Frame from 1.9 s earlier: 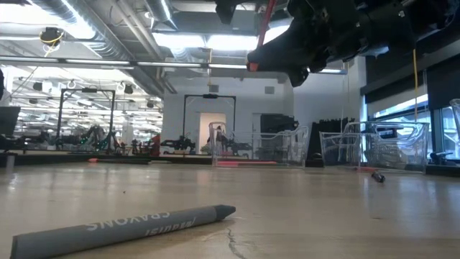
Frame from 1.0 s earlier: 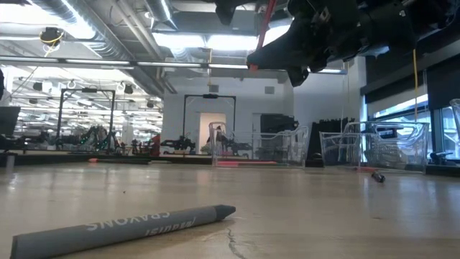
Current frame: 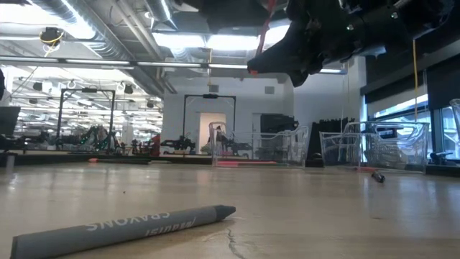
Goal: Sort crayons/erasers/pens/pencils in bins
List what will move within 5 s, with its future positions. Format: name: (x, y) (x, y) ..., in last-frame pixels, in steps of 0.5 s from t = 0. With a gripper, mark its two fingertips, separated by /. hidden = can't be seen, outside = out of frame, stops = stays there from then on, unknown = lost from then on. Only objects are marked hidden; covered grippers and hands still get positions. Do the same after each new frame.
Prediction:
red pencil with orange eraser cap: (264, 34) (258, 39) (252, 43) (249, 55) (252, 79) (255, 102) (256, 123) (255, 137) (254, 147) (253, 159) (253, 162)
robot's left gripper: (265, 23)/(267, 18) (257, 31)/(259, 27) (235, 26)/(236, 22) (217, 42)/(219, 41) (213, 53)/(215, 53) (209, 59)/(212, 59) (209, 59)/(212, 59) (209, 59)/(212, 59) (209, 59)/(212, 59) (207, 61)/(210, 61) (196, 74)/(199, 74)
robot's right gripper: (249, 65)/(249, 68) (246, 69)/(246, 71) (240, 78)/(241, 80) (256, 85)/(257, 86) (258, 123)/(259, 124) (277, 136)/(278, 136) (275, 139)/(276, 139) (278, 155)/(278, 154) (277, 155)/(278, 154) (275, 153)/(277, 153) (271, 124)/(273, 124)

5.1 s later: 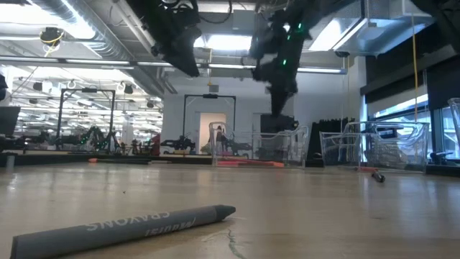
robot's left gripper: (194, 75)/(197, 75) (191, 78)/(194, 78) (193, 78)/(196, 78) (200, 75)/(201, 74) (206, 64)/(204, 63) stops
robot's right gripper: (274, 116)/(275, 116) (307, 93)/(310, 95) (334, 102)/(341, 104) (334, 102)/(344, 104) (340, 125)/(353, 125) (369, 144)/(383, 141) (363, 144)/(377, 141) (372, 169)/(386, 166) (376, 179)/(390, 177) (369, 178)/(380, 177) (364, 179)/(371, 179)

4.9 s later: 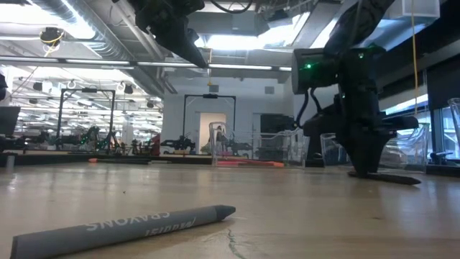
black pen: (385, 178) (386, 178) (387, 178) (381, 167) (371, 151) hidden hidden hidden hidden hidden hidden
robot's left gripper: (204, 66)/(201, 65) (204, 66)/(201, 65) (204, 67)/(202, 64) (204, 67)/(202, 64) (204, 67)/(202, 64) (205, 66)/(203, 64) (209, 62)/(207, 60) (210, 54)/(206, 53) (207, 40)/(200, 38) stops
robot's right gripper: (364, 179)/(372, 179) (365, 179)/(370, 179) (362, 179)/(366, 179) (355, 168)/(359, 168) (345, 132)/(348, 134) (367, 69)/(369, 74) outside outside outside outside outside

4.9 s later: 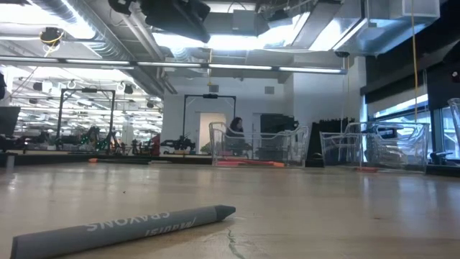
robot's left gripper: (207, 40)/(199, 38) (207, 44)/(200, 42) (192, 76)/(189, 75) (175, 96)/(177, 95) (149, 105)/(152, 105) (146, 111)/(149, 111) (140, 137)/(142, 137) (145, 147)/(146, 147) (147, 148)/(148, 148) (147, 154)/(148, 155) (148, 154)/(149, 155)
robot's right gripper: outside outside outside (428, 71)/(439, 76) (347, 43)/(354, 48) (308, 46)/(315, 48) (296, 47)/(301, 49) (287, 42)/(292, 45) stops

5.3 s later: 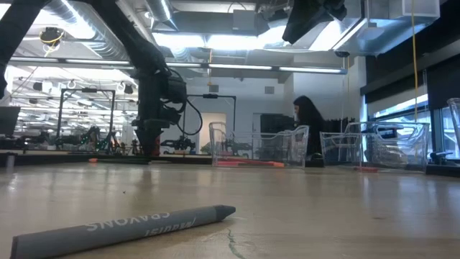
robot's left gripper: (148, 154)/(149, 155) (147, 154)/(150, 155) (147, 156)/(150, 156) (145, 156)/(147, 157) (146, 155)/(148, 157) (147, 155)/(149, 156) (146, 154)/(148, 156) (136, 143)/(138, 144) (135, 154)/(136, 156) (139, 157)/(140, 159) (140, 157)/(141, 159)

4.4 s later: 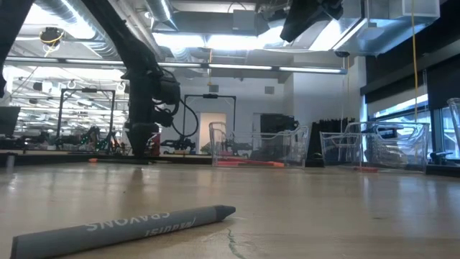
dark pencil with orange eraser cap: (128, 161) (128, 161) (128, 161) (128, 161) (125, 161) (119, 162) (113, 162) (110, 162) (109, 162) (109, 162) (119, 154)
robot's left gripper: (139, 157)/(140, 159) (140, 157)/(141, 159) (140, 157)/(143, 158) (144, 154)/(146, 155) (147, 161)/(148, 163) (145, 159)/(146, 160) (143, 162)/(143, 163) (142, 162)/(143, 163) (141, 163)/(141, 164) (142, 164)/(142, 164) (153, 153)/(153, 153)

